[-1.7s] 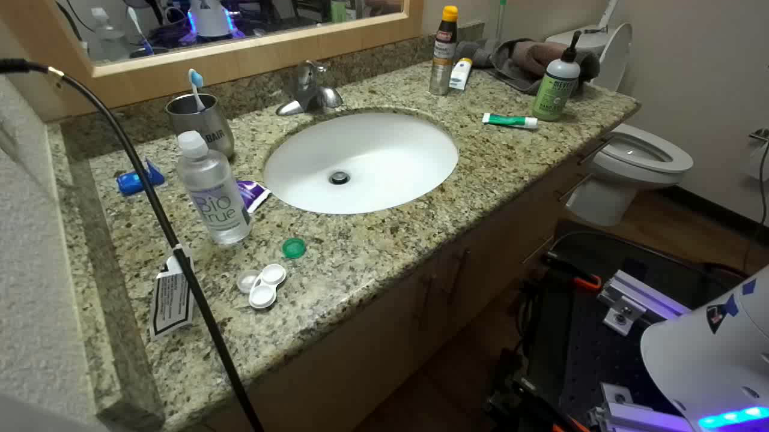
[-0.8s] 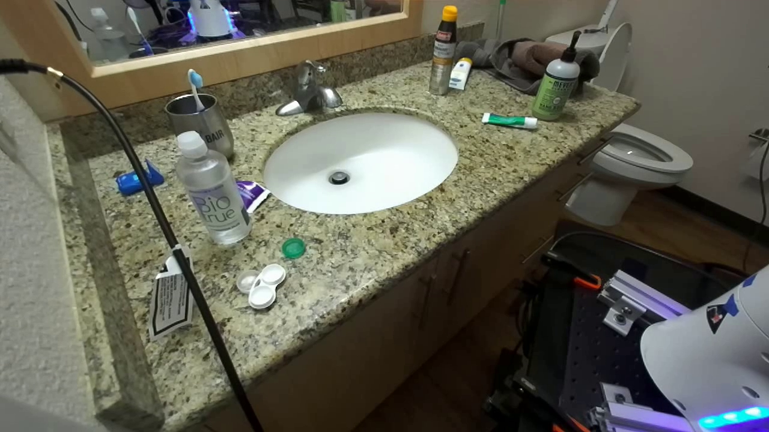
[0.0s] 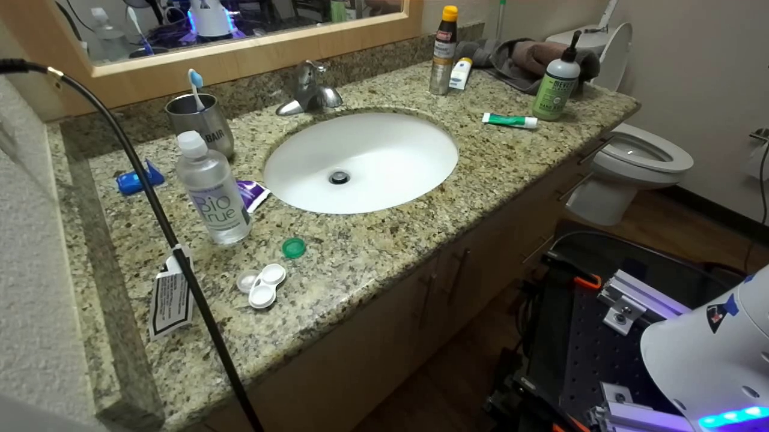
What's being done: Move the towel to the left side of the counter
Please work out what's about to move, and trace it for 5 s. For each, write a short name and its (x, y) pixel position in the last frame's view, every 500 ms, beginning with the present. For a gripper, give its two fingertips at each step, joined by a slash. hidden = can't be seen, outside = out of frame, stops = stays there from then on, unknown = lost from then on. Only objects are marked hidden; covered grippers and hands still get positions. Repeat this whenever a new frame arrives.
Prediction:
gray-brown towel: (529, 64) (529, 64) (529, 64) (529, 64) (529, 64) (529, 64) (529, 64) (534, 63) (552, 52) (581, 32) (651, 14)
black robot gripper: outside outside (585, 5)/(632, 12) (577, 23)/(622, 31) (569, 44)/(608, 52) (565, 54)/(598, 63) (569, 59)/(589, 66) (578, 56)/(584, 59) (584, 38)/(590, 41) outside outside

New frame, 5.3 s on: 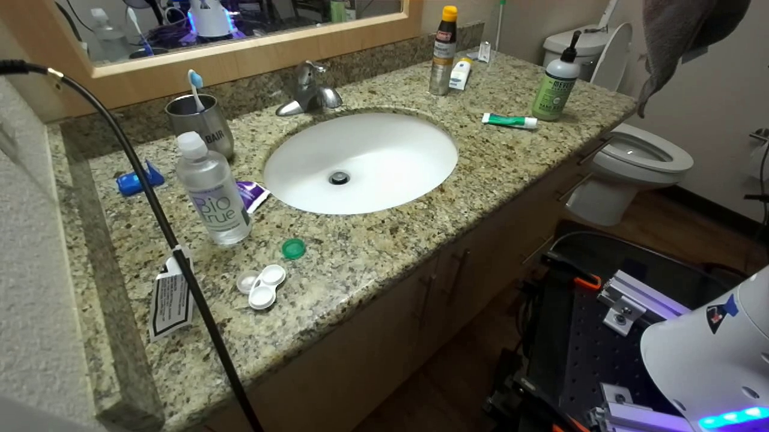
gray-brown towel: (688, 5) (631, 0) (625, 0) (547, 0) (498, 0) (460, 0) (418, 0) (476, 0) (475, 0) (448, 0) (466, 0)

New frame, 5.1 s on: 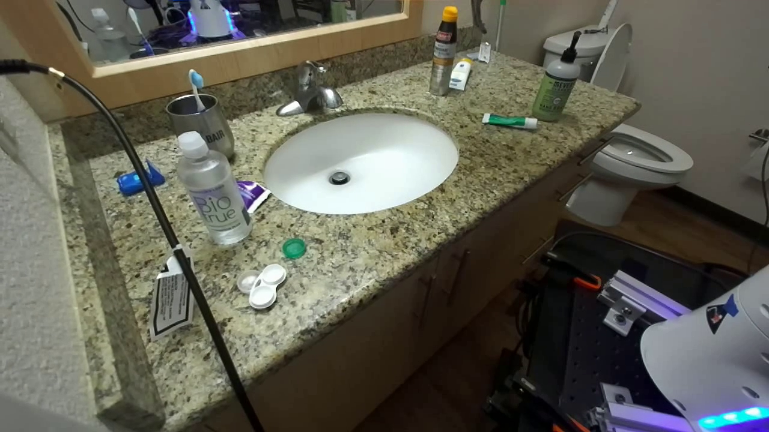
gray-brown towel: (469, 0) (456, 0) (476, 0) (430, 0) (385, 0) (321, 0) (186, 0) (248, 0) (252, 0) (244, 1) (273, 6)

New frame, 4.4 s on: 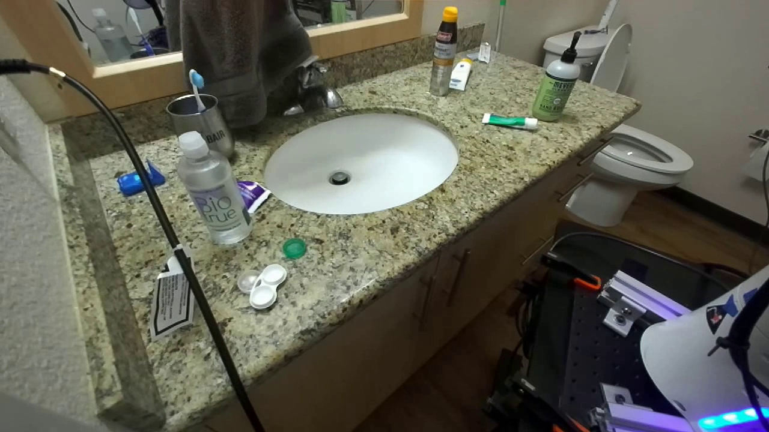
gray-brown towel: (238, 0) (267, 5) (296, 11) (316, 14) (314, 16) (307, 25) (295, 27) (264, 38) (230, 52) (217, 57) (243, 59)

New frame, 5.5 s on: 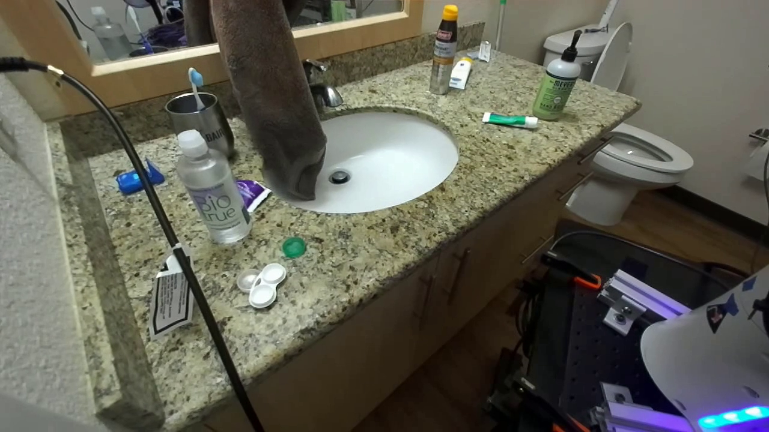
gray-brown towel: (264, 56) (285, 48) (353, 27) (433, 2) (440, 0) (445, 1) (485, 20) (509, 30) (525, 35) (511, 40) (497, 49)

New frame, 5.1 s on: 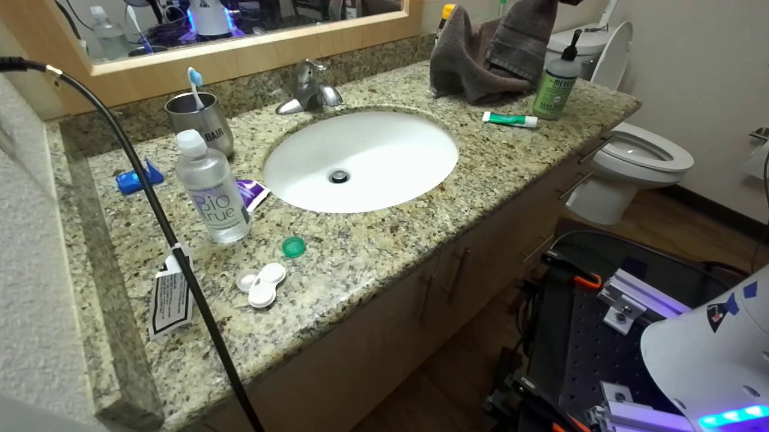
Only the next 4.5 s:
gray-brown towel: (494, 53) (483, 64) (481, 65) (477, 64) stops
green soap pump bottle: (556, 86) (560, 86) (568, 86) (554, 81) (540, 50) (549, 23) (543, 28) (549, 53) (546, 63) (544, 64)
black robot gripper: (529, 8)/(533, 12) (521, 52)/(526, 56) (513, 58)/(518, 61) (495, 37)/(500, 41) (490, 19)/(495, 23) (490, 12)/(496, 16) (488, 13)/(494, 17) (486, 14)/(492, 18) (484, 15)/(490, 19) (476, 16)/(482, 20)

